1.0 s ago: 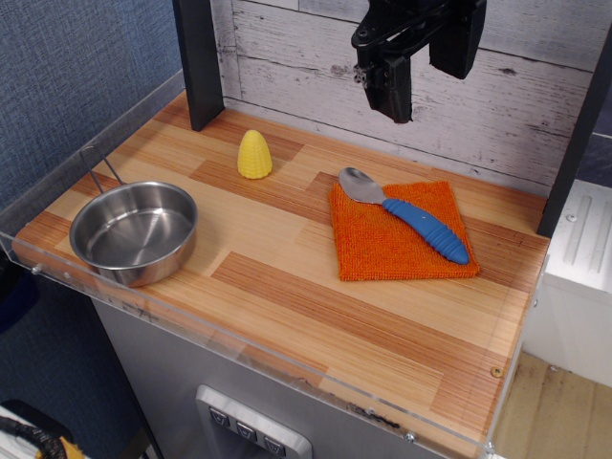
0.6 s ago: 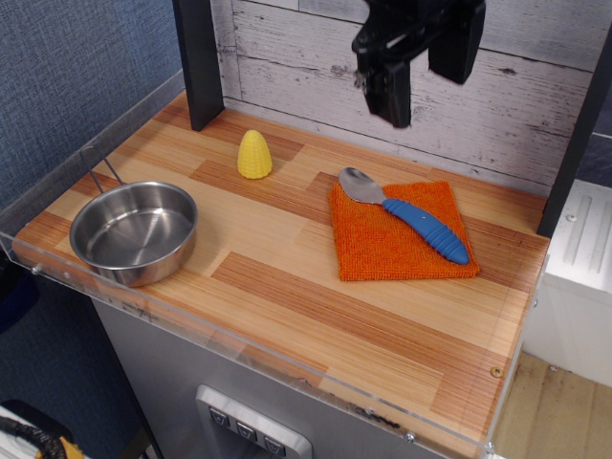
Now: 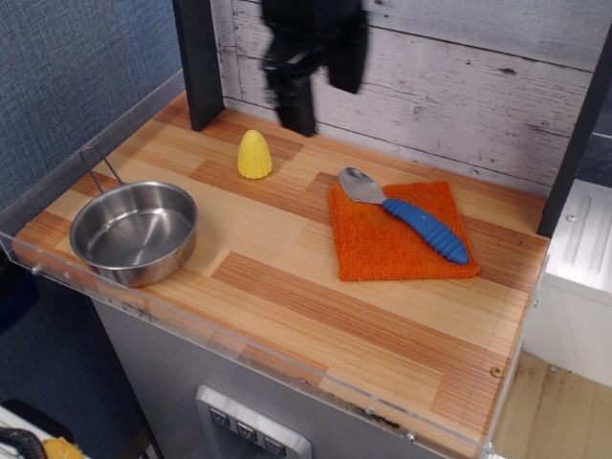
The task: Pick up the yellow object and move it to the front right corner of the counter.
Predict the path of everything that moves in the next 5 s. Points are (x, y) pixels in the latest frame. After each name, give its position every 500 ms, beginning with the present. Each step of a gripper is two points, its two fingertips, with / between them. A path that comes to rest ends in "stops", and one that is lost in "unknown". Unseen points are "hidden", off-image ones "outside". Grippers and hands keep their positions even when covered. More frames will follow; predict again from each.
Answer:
yellow toy corn: (254, 156) (254, 156) (254, 156) (254, 156) (254, 156) (254, 156) (252, 156) (269, 136) (305, 129) (351, 175) (372, 262)
black robot gripper: (305, 134)/(350, 92) (267, 137)/(304, 94) (270, 146)/(298, 104) (263, 157)/(288, 119) (242, 169)/(267, 133) (245, 172)/(264, 147) (246, 172)/(263, 150) (259, 153)/(281, 131) (290, 147)/(322, 124) (329, 194)/(378, 173) (343, 278)/(405, 265)

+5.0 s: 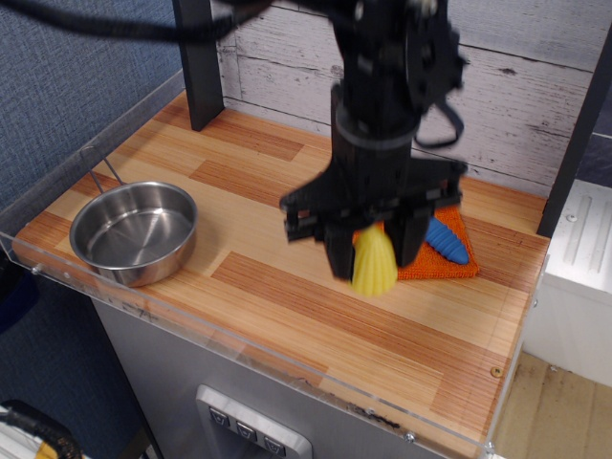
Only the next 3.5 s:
yellow toy corn: (372, 262) (397, 309) (411, 334) (406, 329) stops
black robot gripper: (343, 278)/(405, 265) (368, 322)/(429, 313) (386, 345)/(443, 340) (366, 340)/(441, 328) (354, 307)/(435, 289) (321, 220)/(404, 188) (299, 184)/(381, 145) (299, 184)/(381, 145)

